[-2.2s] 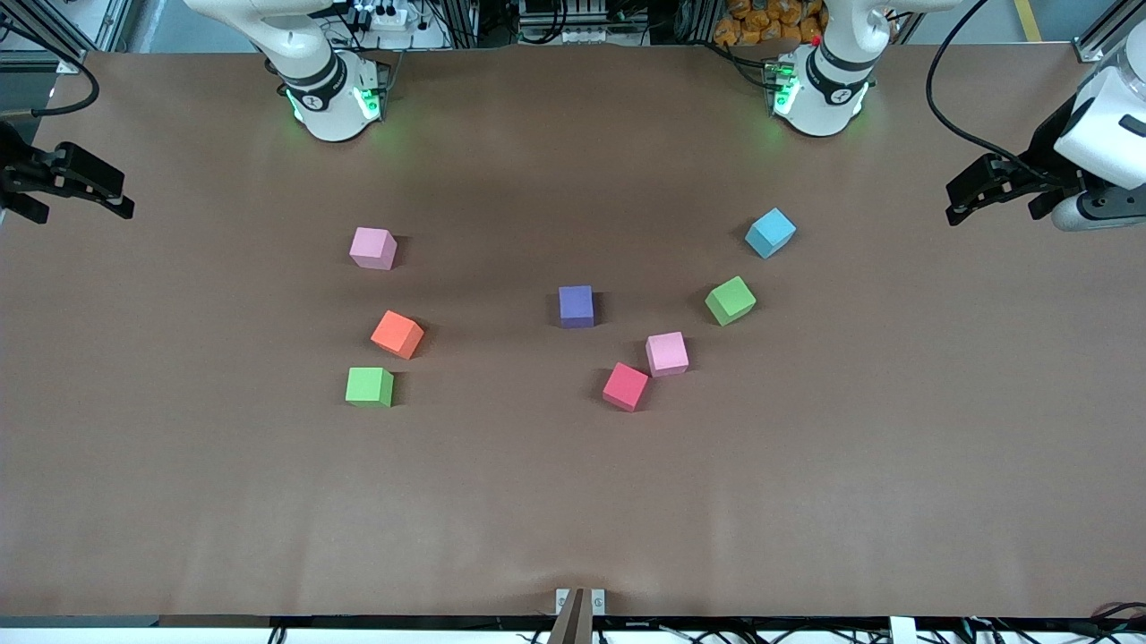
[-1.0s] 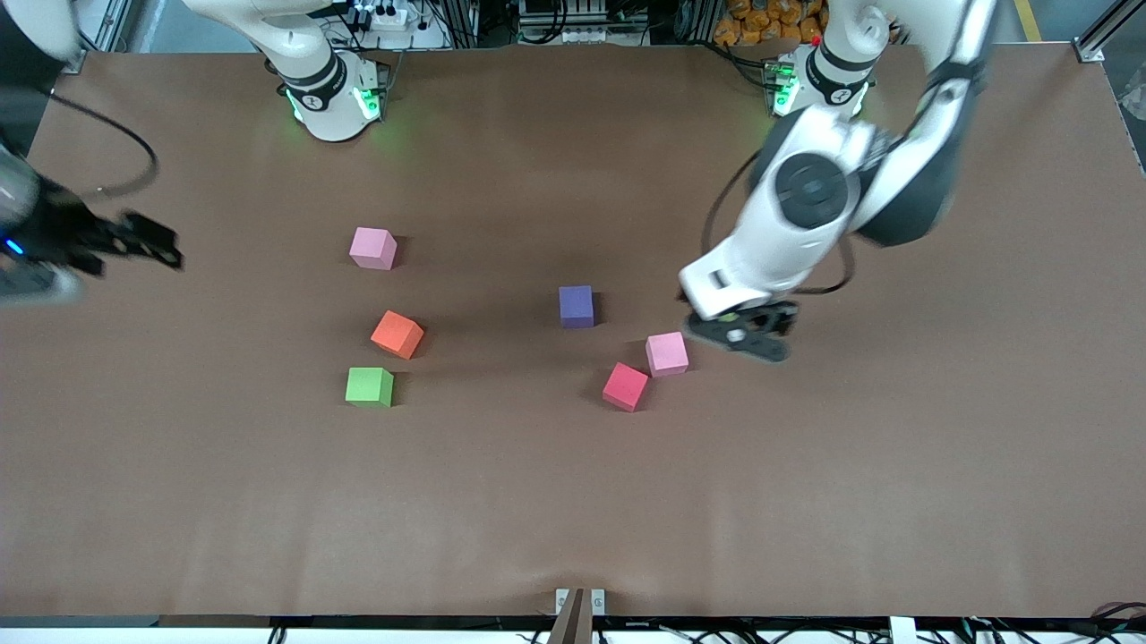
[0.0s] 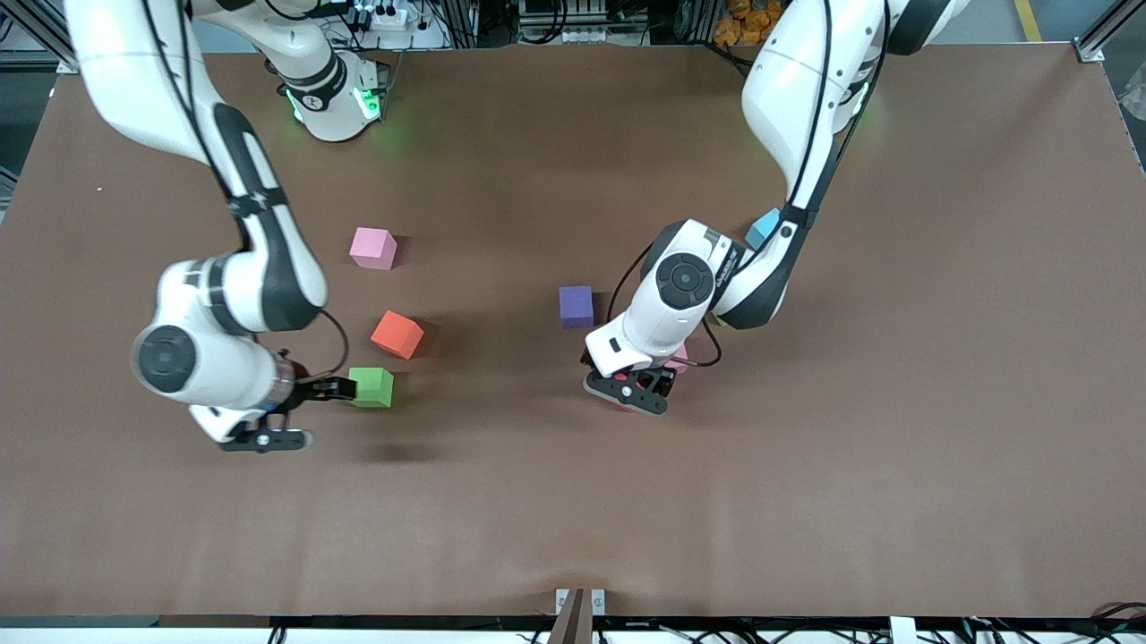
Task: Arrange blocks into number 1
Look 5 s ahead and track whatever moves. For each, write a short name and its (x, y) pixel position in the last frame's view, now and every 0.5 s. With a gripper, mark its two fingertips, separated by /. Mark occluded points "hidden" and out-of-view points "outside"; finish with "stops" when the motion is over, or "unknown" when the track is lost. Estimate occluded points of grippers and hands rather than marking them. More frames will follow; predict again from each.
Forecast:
red cube: (625, 386) (625, 386) (625, 386) (617, 384) (604, 377) (584, 360) hidden hidden hidden hidden (578, 340)
green cube: (369, 386) (369, 386) (369, 386) (364, 388) (356, 393) (349, 405) (348, 409) (361, 402) (384, 375) (435, 324) (485, 274)
robot's left gripper: (595, 374)/(641, 393) (593, 381)/(638, 399) (604, 386)/(632, 398) (593, 387)/(624, 392) (589, 387)/(617, 380) (562, 365)/(591, 360) (559, 361)/(588, 358) (561, 355)/(590, 353) (563, 347)/(592, 345) (553, 347)/(599, 343) (590, 360)/(643, 349)
robot's right gripper: (299, 396)/(349, 394) (334, 401)/(383, 392) (337, 397)/(384, 386) (329, 398)/(376, 389) (344, 399)/(374, 393) (337, 415)/(368, 410) (339, 416)/(370, 412) (348, 414)/(380, 411) (368, 380)/(399, 376) (402, 325)/(434, 320) (473, 280)/(505, 276)

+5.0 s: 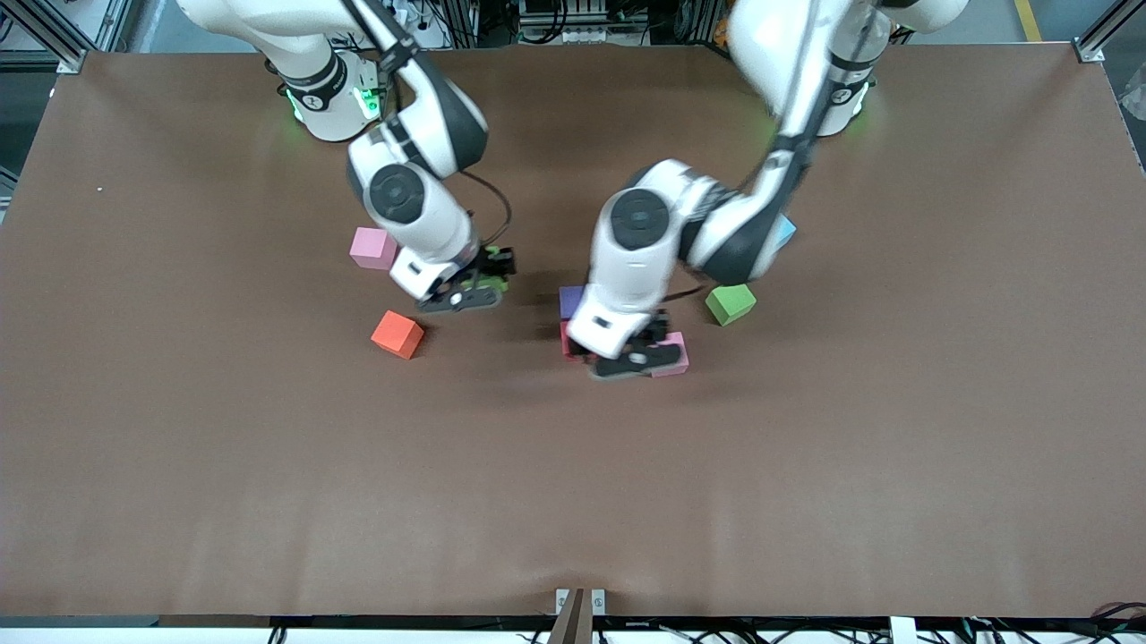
green cube: (485, 274) (550, 250) hidden hidden hidden hidden (575, 276) stops
robot's left gripper: (590, 360)/(643, 349) (703, 373)/(762, 365) (669, 365)/(721, 358) (652, 367)/(701, 362) (649, 362)/(696, 358) (645, 362)/(691, 358) (636, 356)/(667, 354) (605, 298)/(637, 295) (562, 229)/(590, 225) (562, 233)/(588, 229) (561, 244)/(588, 242)
robot's right gripper: (473, 280)/(505, 276) (539, 255)/(569, 251) (566, 250)/(595, 245) (556, 278)/(585, 275) (560, 286)/(589, 284) (559, 288)/(597, 284) (546, 286)/(594, 285) (419, 325)/(470, 330) (366, 328)/(411, 344) stops

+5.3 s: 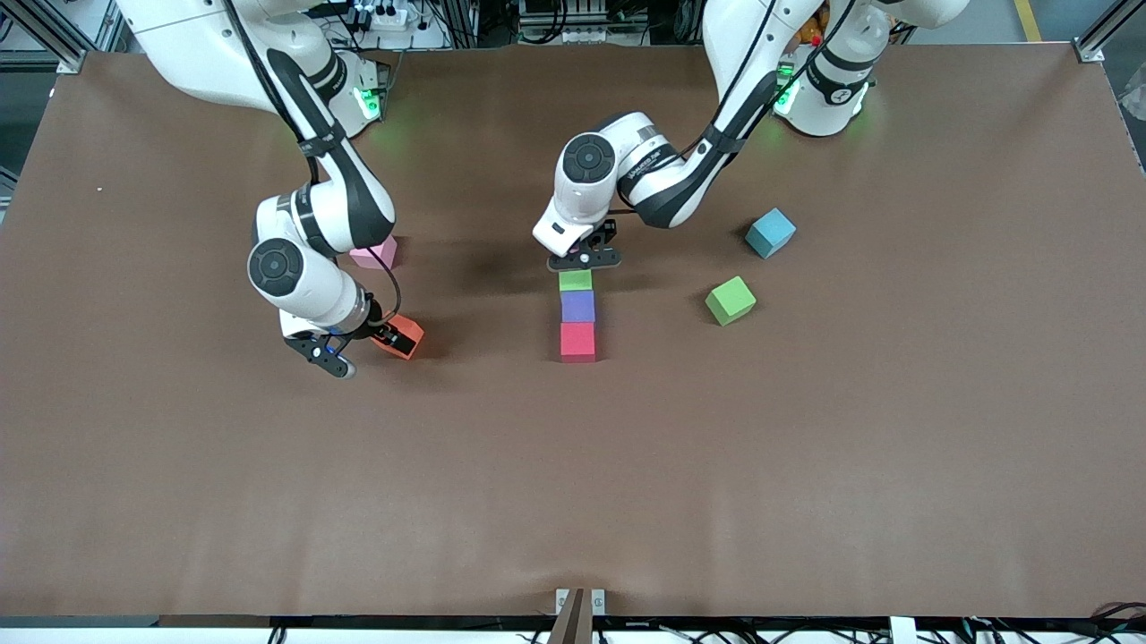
orange cube: (398, 334) (406, 343) (414, 351) (434, 361) (499, 311) (560, 204) (573, 179) (572, 193) (571, 206) (572, 216) (573, 220)
robot's left gripper: (560, 248)/(586, 246) (558, 250)/(589, 247) (543, 252)/(588, 248) (596, 269)/(649, 256) (734, 328)/(792, 315) (815, 334)/(878, 328) (840, 311)/(903, 307) (921, 279)/(988, 273) (972, 251)/(1044, 247) (974, 237)/(1047, 234) (975, 237)/(1048, 234)
robot's right gripper: (370, 323)/(407, 346) (377, 321)/(414, 343) (389, 326)/(414, 340) (421, 350)/(449, 357) (483, 299)/(513, 299) (542, 202)/(571, 198) (555, 168)/(583, 165) (556, 184)/(583, 181) (556, 198)/(582, 197) (554, 218)/(581, 216) (558, 221)/(585, 220)

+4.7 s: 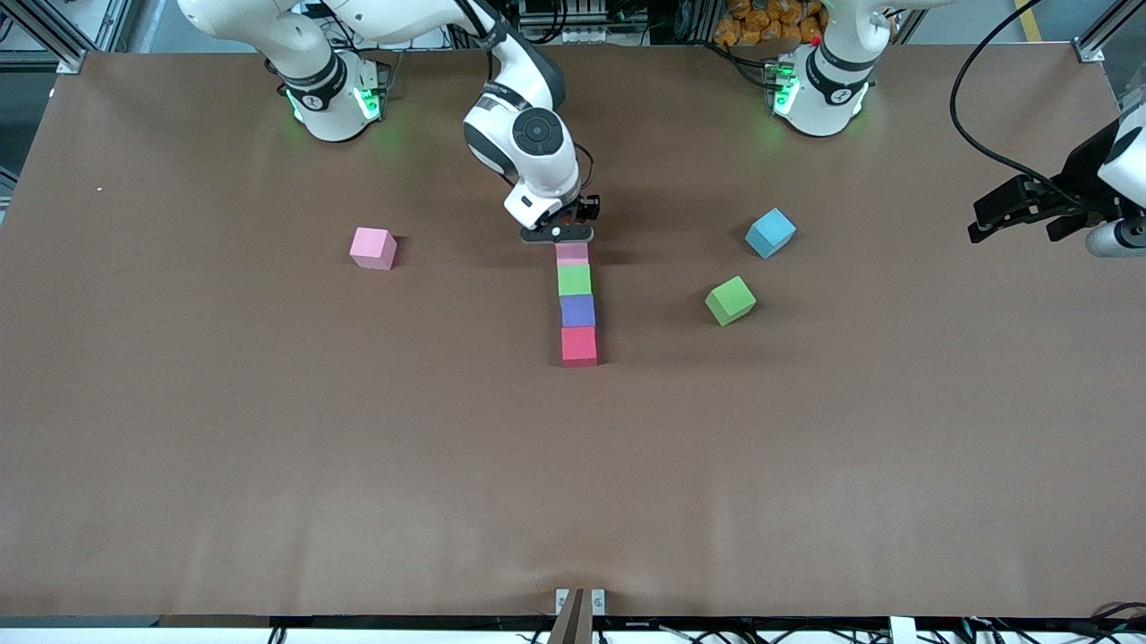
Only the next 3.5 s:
robot's right gripper: (554, 223)/(581, 222) (559, 221)/(587, 219) (551, 229)/(596, 227) (494, 273)/(543, 271) (333, 338)/(388, 331) (207, 330)/(270, 325) (76, 258)/(154, 249) (38, 233)/(123, 225)

